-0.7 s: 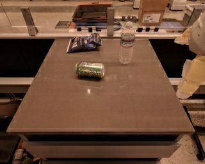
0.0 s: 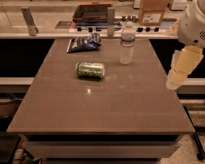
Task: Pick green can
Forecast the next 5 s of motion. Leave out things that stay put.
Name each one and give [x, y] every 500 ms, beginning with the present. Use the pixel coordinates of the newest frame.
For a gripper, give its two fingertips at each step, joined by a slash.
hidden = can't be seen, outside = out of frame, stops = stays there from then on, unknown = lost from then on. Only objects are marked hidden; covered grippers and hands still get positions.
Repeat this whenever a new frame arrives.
robot gripper with yellow fingers: [171, 88]/[174, 65] [151, 83]/[154, 61] [136, 82]/[138, 61] [123, 82]/[125, 62] [110, 83]/[112, 62] [103, 86]/[106, 65] [97, 85]/[99, 66] [92, 85]/[94, 65] [87, 86]/[90, 66] [87, 85]/[90, 66] [85, 83]/[87, 65]

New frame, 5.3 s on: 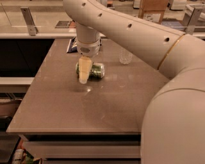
green can: [90, 70] [90, 70] [90, 70] [90, 69] [90, 69] [90, 69] [90, 69] [94, 67] [96, 65] [102, 62] [107, 57]
robot gripper with yellow fingers: [83, 83]/[86, 64] [86, 83]/[89, 65] [89, 80]/[91, 67] [90, 78]/[92, 68] [90, 77]/[91, 68] [90, 77]/[91, 68] [90, 77]/[92, 68] [93, 76]/[95, 66] [96, 75]/[98, 65] [102, 72]/[104, 62] [106, 68]/[108, 58]

